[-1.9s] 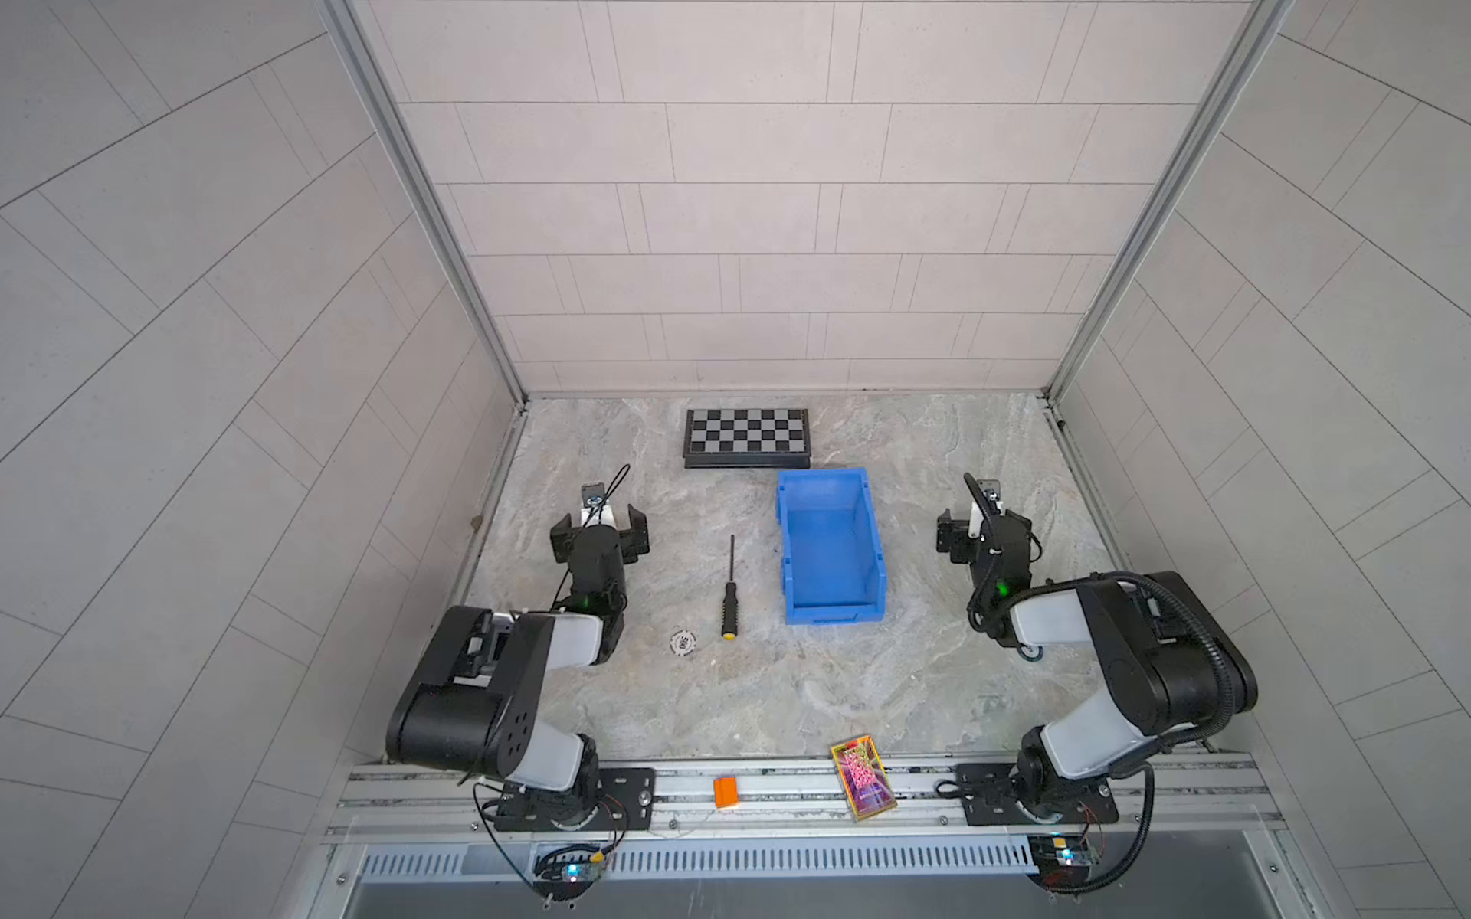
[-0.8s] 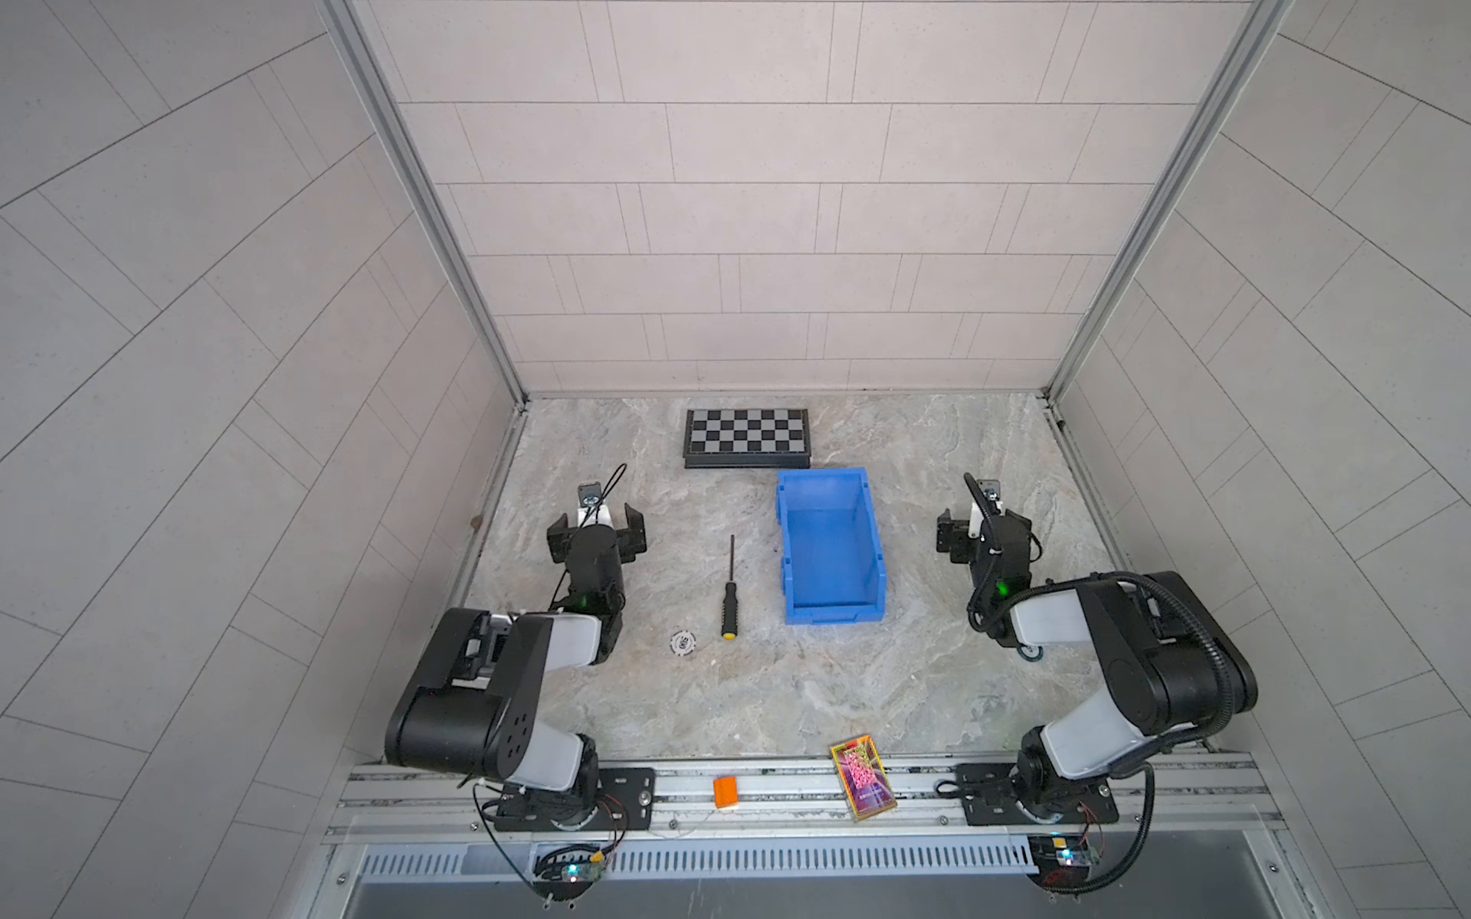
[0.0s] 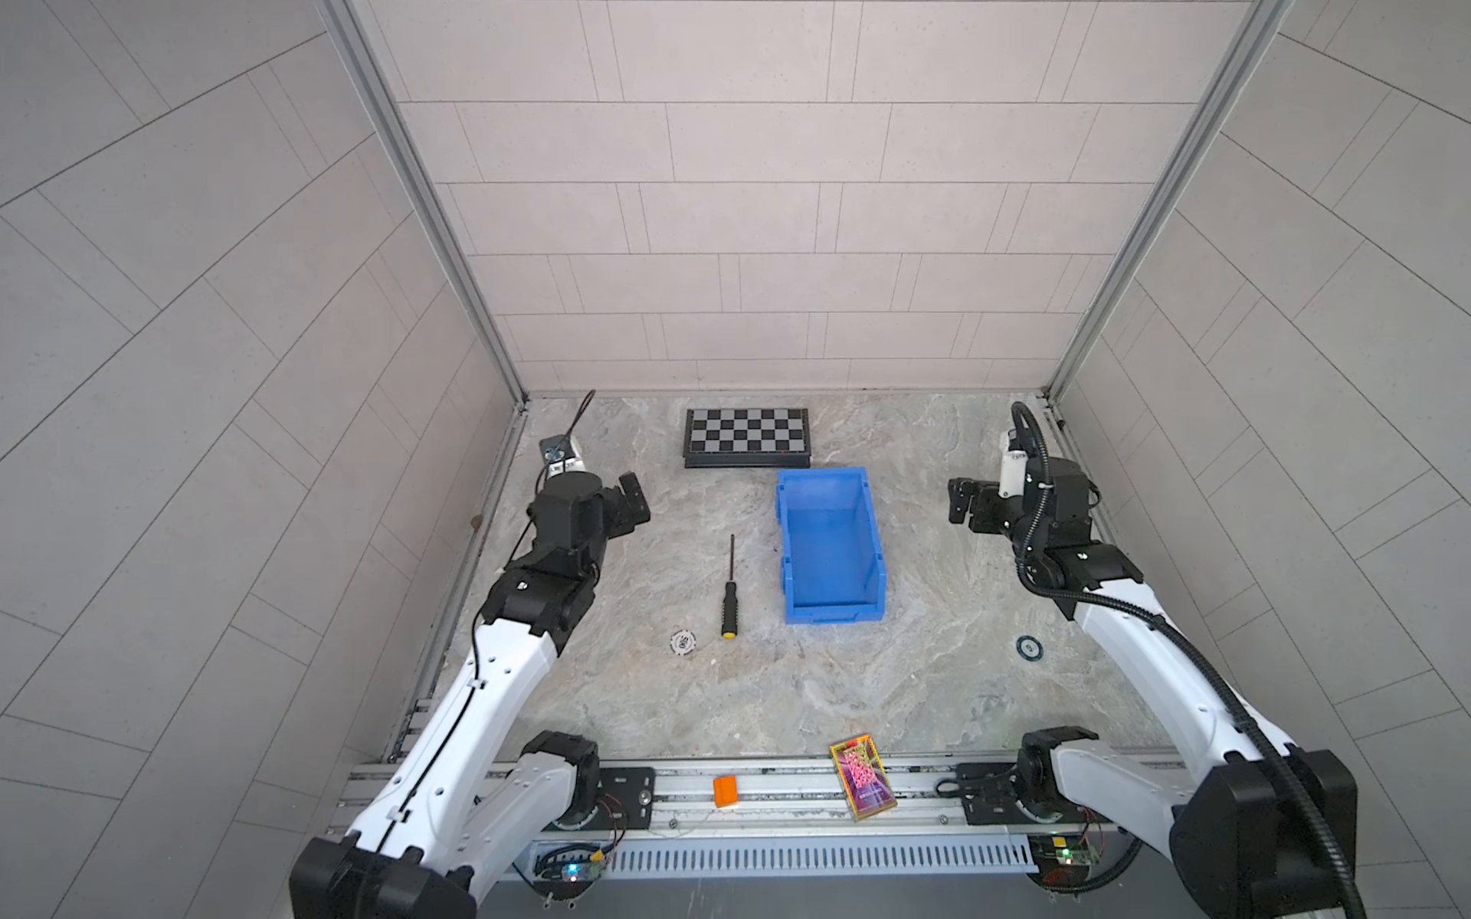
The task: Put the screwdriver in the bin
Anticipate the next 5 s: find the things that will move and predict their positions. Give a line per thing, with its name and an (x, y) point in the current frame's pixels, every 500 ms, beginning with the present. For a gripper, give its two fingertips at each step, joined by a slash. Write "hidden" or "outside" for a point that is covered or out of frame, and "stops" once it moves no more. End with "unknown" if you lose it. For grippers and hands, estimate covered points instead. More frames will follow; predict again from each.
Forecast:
left gripper: (568, 487)/(632, 473) (694, 597)/(747, 600) (702, 610)/(754, 618) (699, 611)/(750, 618) (703, 613)/(754, 618) (706, 613)/(752, 616) (713, 613)/(743, 616) (717, 600)/(738, 602) (716, 569)/(736, 571) (761, 557)/(780, 559) (804, 568)/(822, 573)
right gripper: (954, 485)/(1018, 485) (940, 531)/(1004, 528) (947, 552)/(1009, 548) (952, 563)/(1014, 558) (959, 563)/(1021, 559) (965, 567)/(1027, 563) (971, 570)/(1033, 567) (977, 572)/(1039, 570) (982, 570)/(1044, 570) stops

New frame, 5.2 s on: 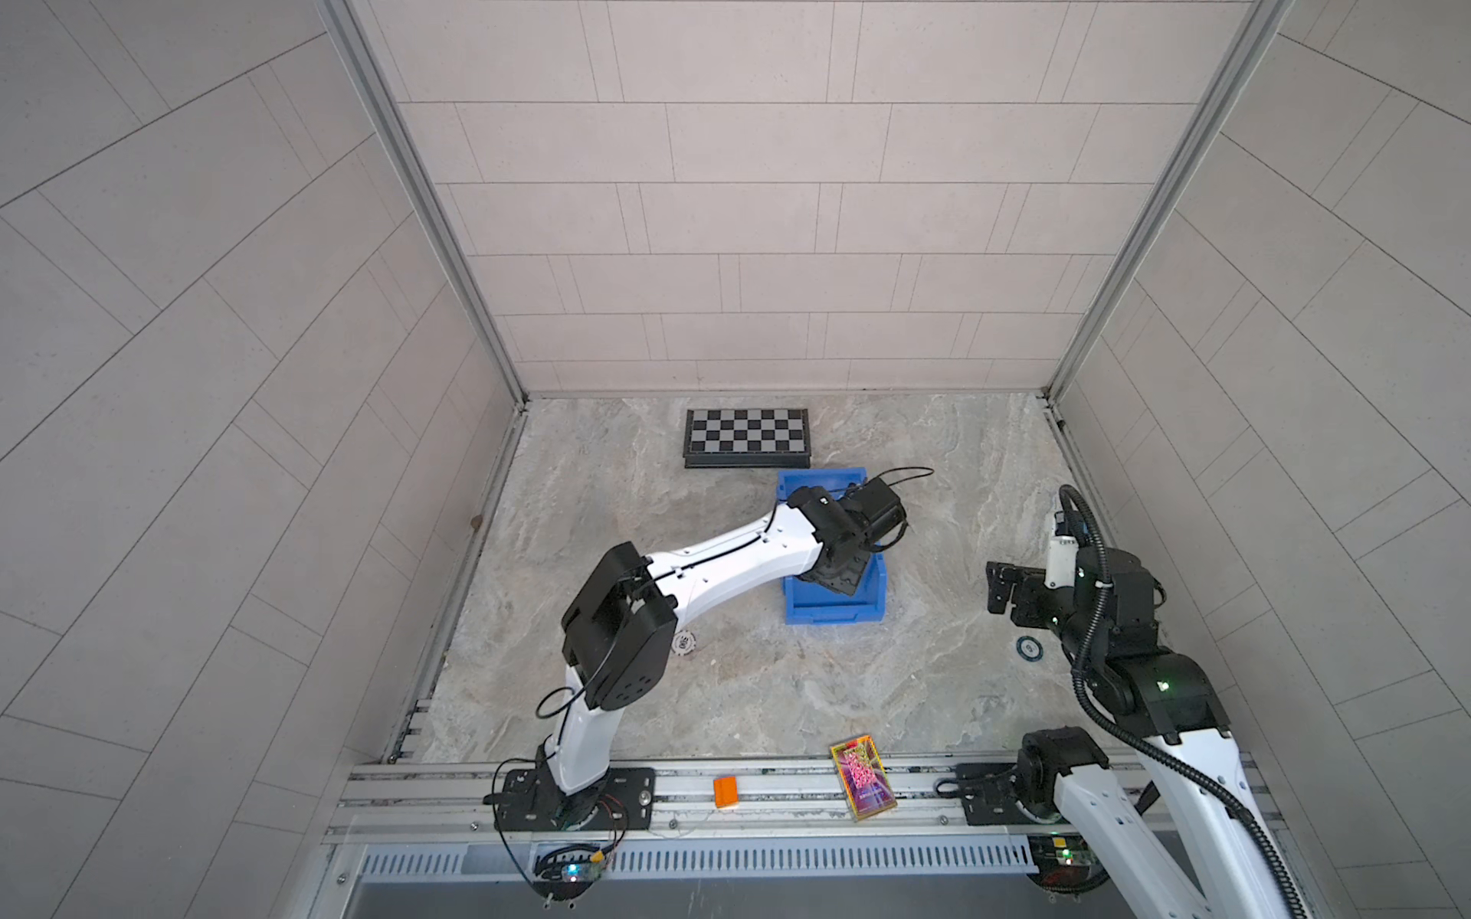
left gripper: (821, 572)/(839, 579) (821, 575)/(839, 582) (826, 573)/(844, 580) (827, 575)/(845, 582) (825, 576)/(844, 583) (825, 577)/(843, 584) (815, 574)/(848, 584) (810, 552)/(855, 565) (803, 515)/(854, 529) (686, 429)/(747, 439) (603, 462)/(677, 457)

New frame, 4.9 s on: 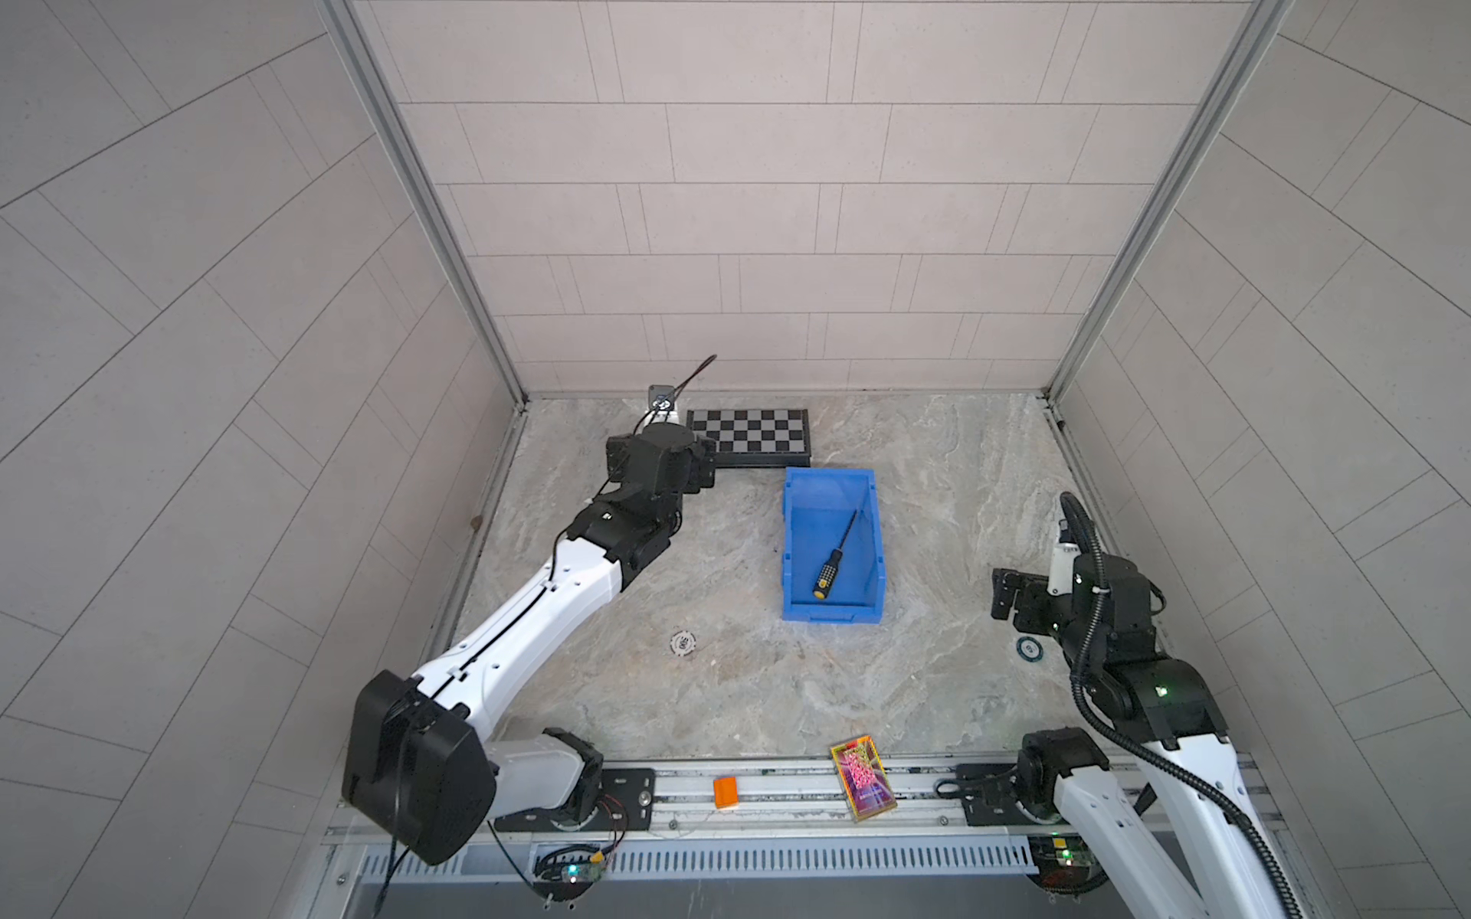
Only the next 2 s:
left gripper: (621, 446)/(696, 441) (556, 508)/(625, 501) (540, 535)/(604, 517) (550, 526)/(615, 510) (561, 517)/(625, 503)
right gripper: (997, 574)/(1060, 574) (1000, 574)/(1060, 577) (984, 570)/(1044, 577) (965, 546)/(1026, 550) (947, 522)/(1009, 524)

